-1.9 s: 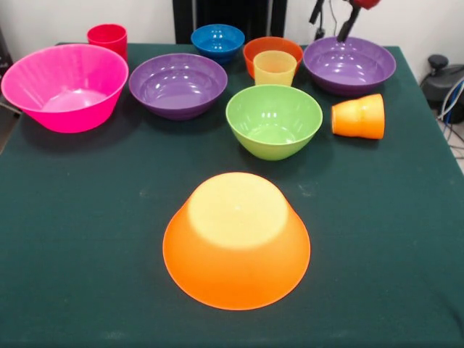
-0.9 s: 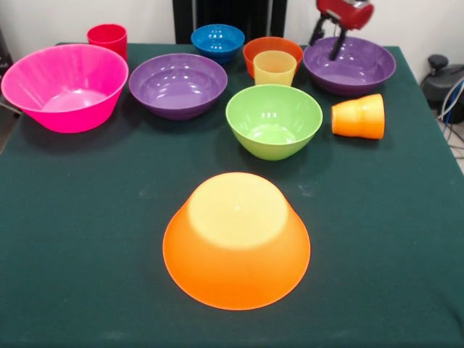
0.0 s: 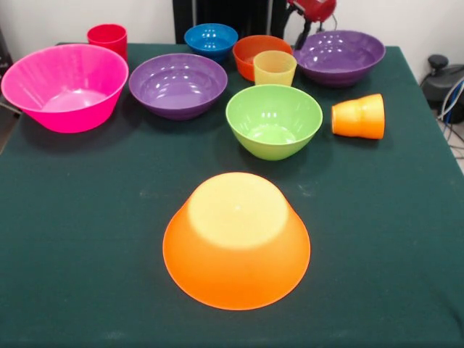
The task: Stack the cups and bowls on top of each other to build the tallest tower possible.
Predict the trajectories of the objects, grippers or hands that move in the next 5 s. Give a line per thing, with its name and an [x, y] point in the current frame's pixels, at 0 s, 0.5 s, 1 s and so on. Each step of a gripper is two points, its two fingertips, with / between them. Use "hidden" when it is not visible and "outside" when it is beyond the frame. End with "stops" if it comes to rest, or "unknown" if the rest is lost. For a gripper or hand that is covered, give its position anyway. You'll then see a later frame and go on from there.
purple shallow bowl: [339, 59] [335, 55] stops
small orange bowl: [262, 59] [260, 60] [258, 61] [258, 62] [258, 62] [258, 62] [258, 61] [259, 57] [259, 50] [257, 49] [255, 55]
gripper: [295, 48]/[283, 38] [291, 51]/[278, 41] [294, 49]/[281, 40] [300, 46]/[287, 37] [290, 46]/[277, 37] [278, 51]/[265, 40] [277, 62]/[264, 51] [277, 71]/[263, 61] [268, 73]/[254, 64] [263, 72]/[249, 63] [271, 73]/[256, 64]

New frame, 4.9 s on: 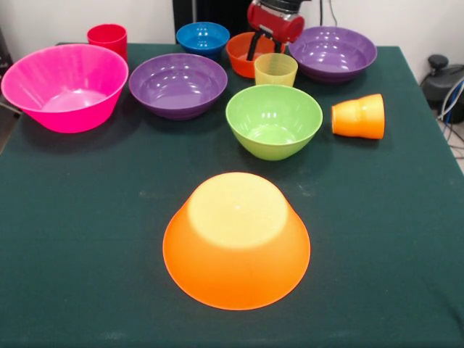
gripper: [268, 73]/[253, 64] [277, 73]/[262, 65] [284, 73]/[269, 65] [285, 73]/[269, 65] [273, 68]/[272, 68] [274, 64]/[274, 64] [285, 62]/[285, 62] [288, 44]/[288, 44] [290, 21]/[290, 21] [304, 38]/[294, 31] [307, 61]/[289, 51]

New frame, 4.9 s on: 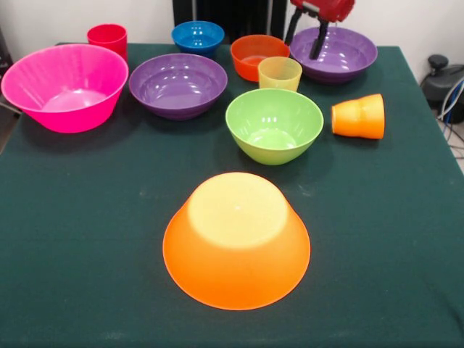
yellow cup: [280, 79] [280, 79] [279, 75] [269, 73] [280, 71] [291, 73] [282, 75] [280, 75] [287, 76] [302, 80] [302, 82]
gripper: [310, 58]/[292, 48] [293, 70]/[275, 60] [266, 72]/[251, 61] [269, 76]/[255, 66] [274, 76]/[259, 66] [276, 72]/[261, 62] [266, 65]/[252, 54] [265, 62]/[251, 51] [279, 68]/[264, 57] [300, 81]/[285, 71] [304, 83]/[288, 74]

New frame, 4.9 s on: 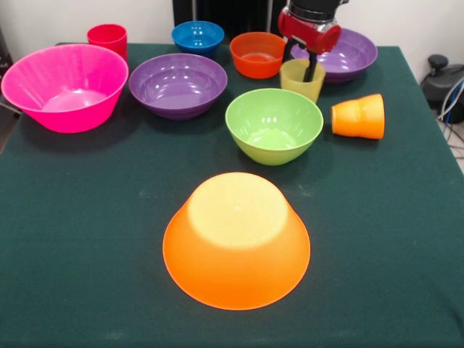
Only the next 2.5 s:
gripper: [304, 84]/[288, 74] [300, 80]/[284, 70] [295, 75]/[279, 64] [302, 61]/[286, 52] [305, 47]/[289, 38] [316, 35]/[298, 28]

